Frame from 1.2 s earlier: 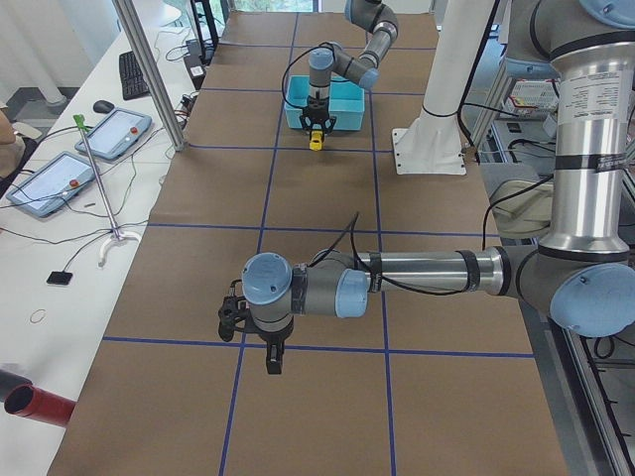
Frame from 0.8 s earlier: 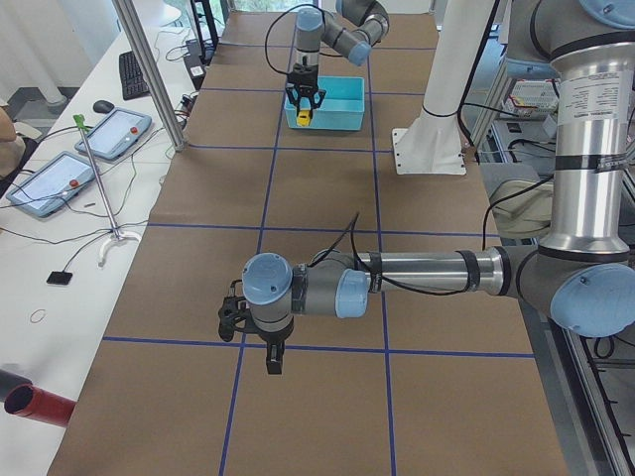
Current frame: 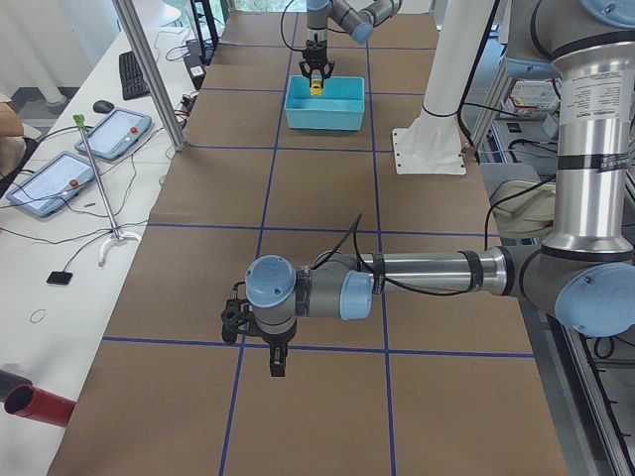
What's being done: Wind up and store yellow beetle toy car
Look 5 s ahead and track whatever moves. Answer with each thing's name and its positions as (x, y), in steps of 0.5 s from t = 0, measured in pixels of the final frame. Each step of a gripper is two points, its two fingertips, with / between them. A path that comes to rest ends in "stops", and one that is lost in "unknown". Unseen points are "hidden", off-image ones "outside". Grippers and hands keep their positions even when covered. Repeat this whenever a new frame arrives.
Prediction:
yellow beetle toy car: (316, 87) (320, 96) (324, 104) stops
robot's right gripper: (321, 91)/(311, 90) (328, 109)/(318, 108) (330, 109)/(318, 109) (327, 97)/(307, 94) (294, 60)/(283, 52) (284, 35)/(284, 24) (296, 24)/(298, 15) (304, 21)/(305, 12) (308, 14)/(309, 7) (310, 11)/(312, 4) (310, 9)/(313, 3)

